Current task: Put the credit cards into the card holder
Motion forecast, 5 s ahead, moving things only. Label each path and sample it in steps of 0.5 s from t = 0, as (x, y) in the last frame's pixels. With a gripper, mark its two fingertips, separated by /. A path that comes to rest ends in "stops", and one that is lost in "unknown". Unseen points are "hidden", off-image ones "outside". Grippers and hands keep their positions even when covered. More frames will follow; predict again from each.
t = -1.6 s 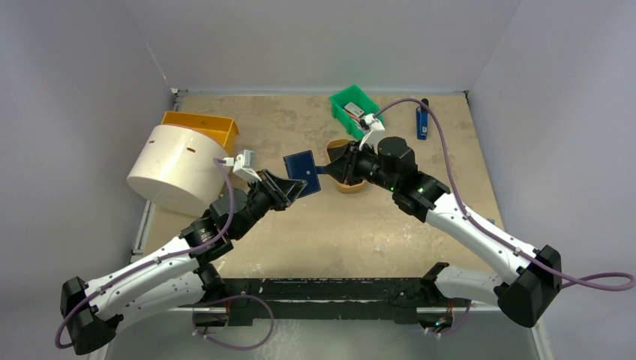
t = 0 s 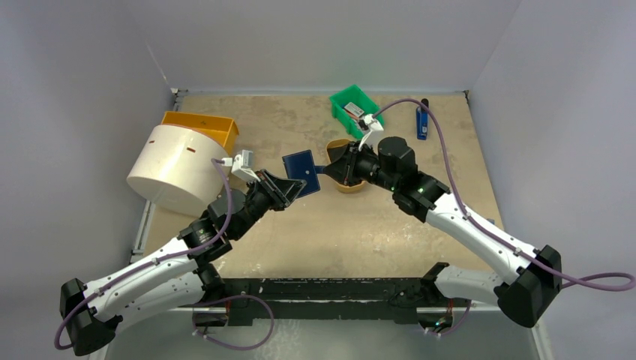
dark blue card holder: (301, 174) (301, 175) (300, 176) (306, 174) (310, 173) (312, 174) (313, 175) (314, 176) (312, 178) (309, 173) (307, 169)

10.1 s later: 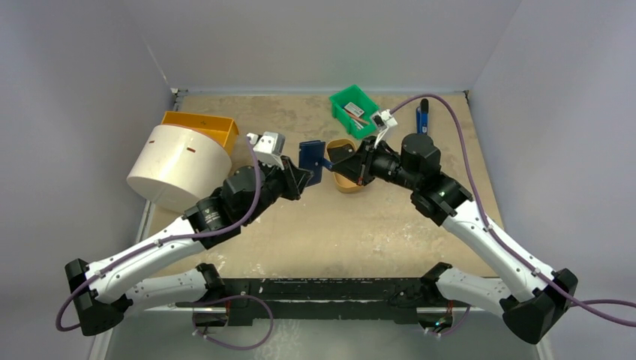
robot's right gripper: (333, 166)/(333, 166) (334, 166)/(334, 166) (330, 166)/(330, 166) (325, 165)/(325, 165) (322, 165)/(322, 165) (320, 166)/(320, 166) (320, 169)/(320, 169) (319, 171)/(319, 171) stops

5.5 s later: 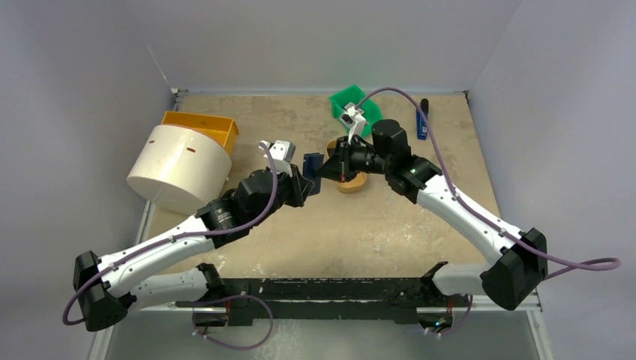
dark blue card holder: (312, 174) (310, 173) (307, 172) (307, 172) (306, 171) (305, 171) (304, 170) stops

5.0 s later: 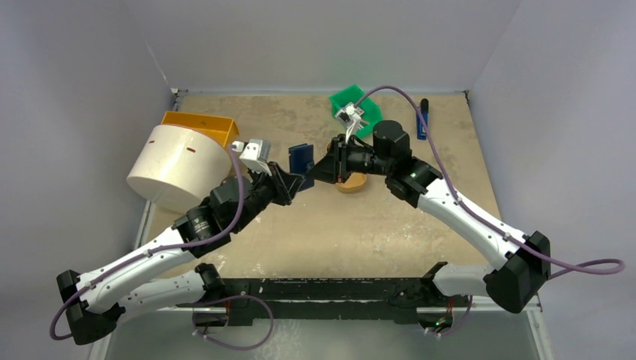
dark blue card holder: (301, 167) (299, 171) (314, 181) (318, 180) (320, 180) (320, 178) (323, 183) (326, 173) stops
robot's left gripper: (303, 177)/(306, 177) (295, 183)/(298, 184) (315, 192)/(316, 194) (322, 192)/(323, 194) (320, 190)/(321, 192) (320, 188)/(320, 189) (311, 181)/(322, 188) (273, 167)/(288, 166) (326, 174)/(327, 174) (334, 176)/(334, 176) (327, 172)/(328, 172)
robot's right gripper: (305, 174)/(308, 172) (328, 190)/(335, 178) (322, 192)/(326, 179) (327, 195)/(327, 183) (324, 190)/(325, 181) (322, 195)/(321, 193) (327, 198)/(327, 197) (332, 187)/(332, 186) stops

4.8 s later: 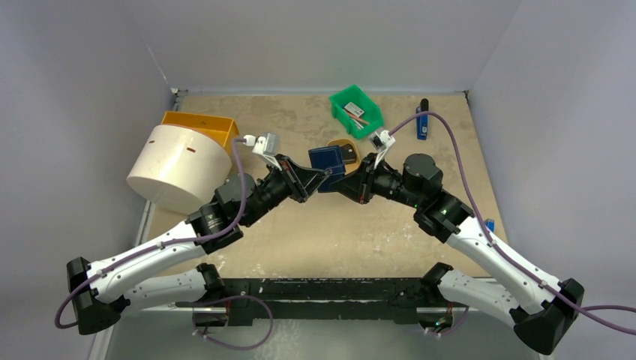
dark blue card holder: (327, 169) (326, 171) (328, 170) (327, 178) (321, 176) (315, 172) (315, 171) (316, 169) (328, 165) (323, 165) (294, 156)
robot's left gripper: (328, 172)/(329, 172) (326, 172)/(327, 172) (322, 171)/(323, 171) (292, 169)/(306, 176) (316, 185)/(321, 194) (315, 185)/(316, 186) (311, 182)/(312, 182) (316, 181)/(317, 181) (317, 180)/(325, 181) (257, 175)/(279, 168) (237, 180)/(256, 173)
robot's right gripper: (331, 183)/(332, 182) (330, 185)/(331, 184) (330, 185)/(331, 184) (332, 192)/(332, 191) (327, 198)/(327, 196) (328, 203)/(331, 185) (323, 197)/(328, 186) (327, 188)/(327, 181) (332, 184)/(333, 183) (328, 181)/(329, 181) (296, 160)/(297, 161)

